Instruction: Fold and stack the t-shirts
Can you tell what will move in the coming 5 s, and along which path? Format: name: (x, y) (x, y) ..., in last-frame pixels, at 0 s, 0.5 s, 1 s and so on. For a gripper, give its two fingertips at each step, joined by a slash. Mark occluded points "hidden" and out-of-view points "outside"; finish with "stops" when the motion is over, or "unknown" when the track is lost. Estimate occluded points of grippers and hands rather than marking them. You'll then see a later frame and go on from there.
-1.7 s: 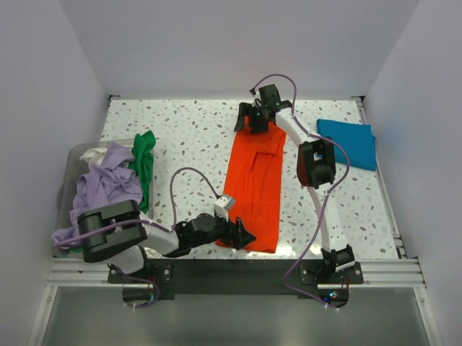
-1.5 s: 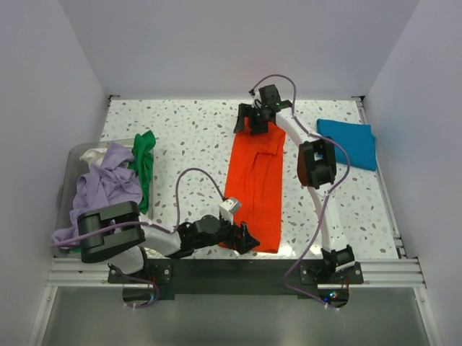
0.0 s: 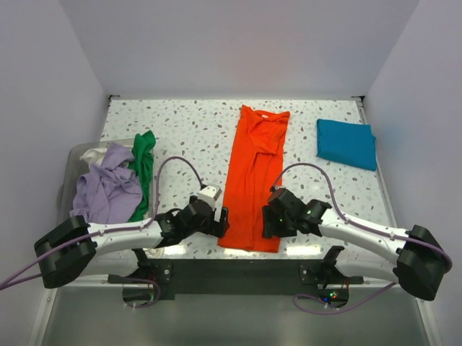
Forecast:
orange t-shirt: (256, 181) (256, 181) (256, 181) (256, 181) (255, 182) (255, 185) (254, 183) (254, 177) (256, 168) (256, 160) (256, 157)
robot's left gripper: (208, 216)/(228, 225) (210, 220)/(228, 229) (213, 225)/(229, 233) (218, 235)/(227, 240) (224, 243)/(224, 243) (222, 248)/(222, 248) (223, 238)/(223, 238) (225, 221)/(225, 221) (231, 191)/(231, 191) (235, 166)/(235, 166) (233, 157)/(233, 157)
robot's right gripper: (263, 236)/(277, 235) (269, 245)/(279, 245) (275, 248)/(280, 248) (275, 248)/(278, 248) (274, 249)/(274, 249) (279, 252)/(279, 252) (277, 243)/(277, 243) (269, 224)/(269, 224) (271, 196)/(271, 196) (276, 170)/(276, 170) (276, 161)/(276, 161)

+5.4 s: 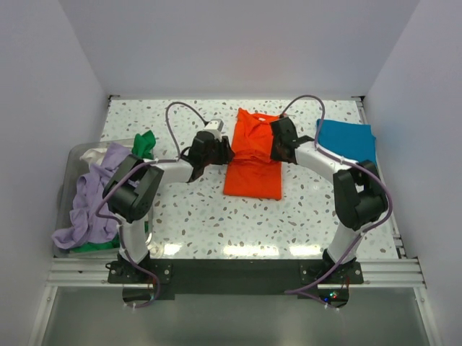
orange t-shirt: (256, 156) (256, 156) (256, 156) (256, 156) (255, 158) (254, 162) (254, 162) (254, 162) (254, 162) (254, 163) (254, 166)
robot's left gripper: (224, 153)/(234, 154) (216, 165)/(229, 167) (239, 176)/(250, 181) (240, 184)/(250, 189) (240, 188)/(249, 193) (237, 193)/(247, 198) (221, 189)/(234, 193) (214, 192)/(227, 196) (214, 198)/(227, 202) (224, 199)/(230, 202) (226, 204)/(226, 204)
robot's right gripper: (275, 156)/(279, 156) (261, 150)/(276, 152) (246, 165)/(259, 166) (244, 162)/(257, 162) (244, 142)/(258, 142) (257, 140)/(274, 140) (273, 185)/(288, 185) (274, 205)/(284, 205) (275, 204)/(278, 204) (276, 204)/(278, 204) (280, 206)/(280, 206)

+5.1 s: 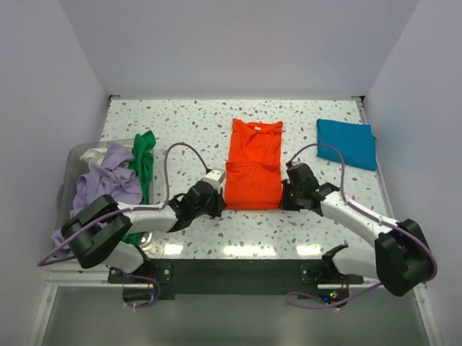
orange t-shirt: (254, 167) (256, 170) (256, 164) (258, 158) (260, 151) (258, 144) (258, 142) stops
robot's left gripper: (225, 204)/(225, 204) (224, 202)/(224, 202) (227, 179)/(227, 179) (229, 162)/(229, 162) (231, 140)/(231, 140) (229, 129)/(229, 129) (230, 123)/(234, 124) (221, 123)/(236, 125) (226, 131)/(239, 133) (230, 136)/(236, 137) (233, 137)/(234, 137)
robot's right gripper: (280, 206)/(280, 206) (284, 206)/(284, 206) (287, 182)/(287, 182) (284, 154)/(284, 154) (284, 127)/(284, 127) (279, 119)/(279, 119) (280, 118)/(281, 118) (271, 123)/(292, 127) (277, 139)/(295, 145) (273, 139)/(288, 145) (268, 137)/(280, 143)

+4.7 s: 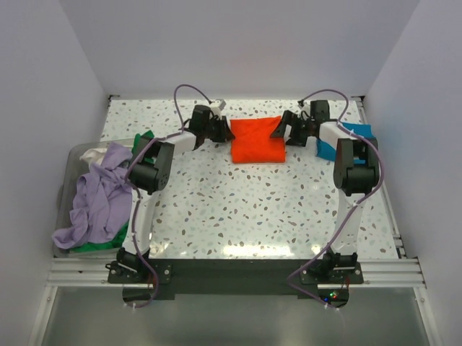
orange t-shirt: (258, 141) (258, 141) (259, 142) (277, 141) (308, 136) (332, 127) (339, 129) (341, 136) (349, 137) stops
robot's left gripper: (232, 137)/(234, 137) (234, 137)/(235, 137) (232, 137)/(243, 138) (225, 142)/(237, 144) (215, 140)/(229, 143) (214, 140)/(227, 143) (214, 143)/(228, 146) (214, 143)/(228, 146) (214, 144)/(227, 146) (207, 138)/(221, 142) (178, 131)/(197, 132)
robot's right gripper: (271, 137)/(285, 144) (264, 139)/(274, 143) (268, 145)/(268, 145) (284, 141)/(285, 141) (315, 133)/(315, 133) (338, 114)/(338, 114) (346, 121)/(346, 122) (353, 134)/(353, 134) (353, 133)/(375, 136) (365, 124)/(391, 131) (310, 139)/(333, 145)

